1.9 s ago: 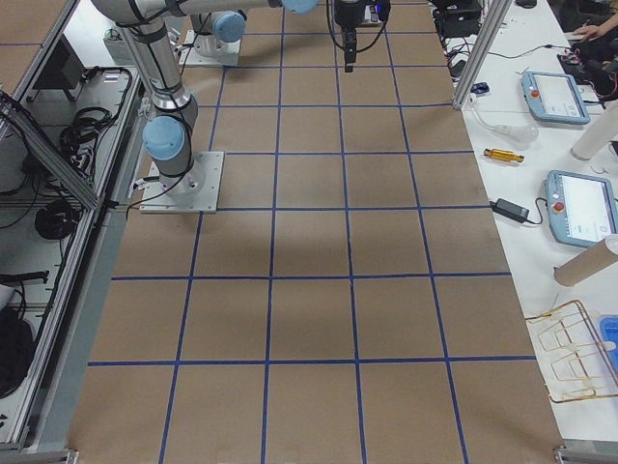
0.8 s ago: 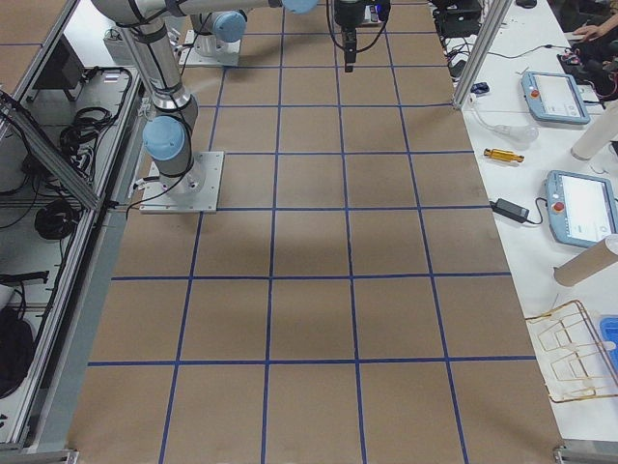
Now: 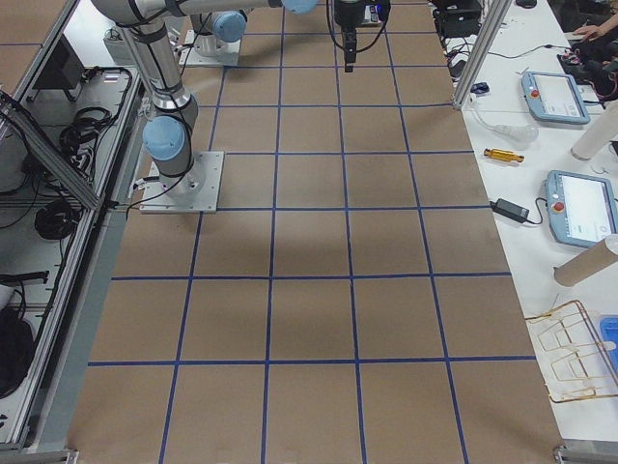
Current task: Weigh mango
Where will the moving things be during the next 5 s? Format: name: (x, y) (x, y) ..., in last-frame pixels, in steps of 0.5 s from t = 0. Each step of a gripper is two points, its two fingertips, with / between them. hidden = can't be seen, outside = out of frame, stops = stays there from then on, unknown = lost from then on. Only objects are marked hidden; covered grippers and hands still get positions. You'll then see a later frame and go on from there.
robot's left gripper: outside outside outside outside outside (362, 3)/(350, 4) (360, 12)/(348, 14) (360, 14)/(349, 16) (363, 11)/(345, 14) outside/(343, 1) outside

